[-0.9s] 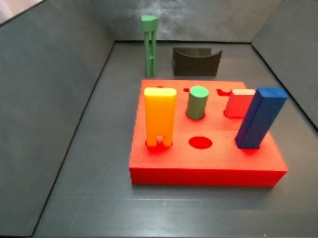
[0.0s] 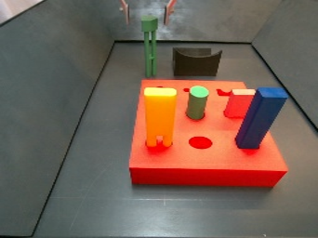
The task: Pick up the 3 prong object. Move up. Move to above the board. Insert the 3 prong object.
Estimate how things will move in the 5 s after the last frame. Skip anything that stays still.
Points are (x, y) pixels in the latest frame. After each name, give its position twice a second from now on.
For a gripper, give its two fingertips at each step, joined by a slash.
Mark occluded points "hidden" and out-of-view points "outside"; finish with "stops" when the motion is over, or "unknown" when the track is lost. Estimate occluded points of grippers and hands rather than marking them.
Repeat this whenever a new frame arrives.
green three-prong peg: (150, 45) (150, 45) (147, 42) (148, 37) (148, 28) (142, 12) (134, 0) (131, 0) (135, 0) (140, 0) (145, 0)
gripper: (165, 25)/(132, 25) (164, 35)/(132, 34) (156, 31)/(141, 31) (155, 29)/(141, 29) (156, 16)/(141, 16) outside outside outside outside outside outside

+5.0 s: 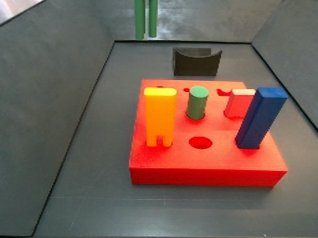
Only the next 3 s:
green three-prong peg: (145, 0) (162, 4) (178, 12) (193, 16) (201, 30) (205, 43) (200, 50)
gripper: outside outside outside outside (215, 2)/(195, 5) (215, 26)/(199, 31) (210, 35)/(194, 39)

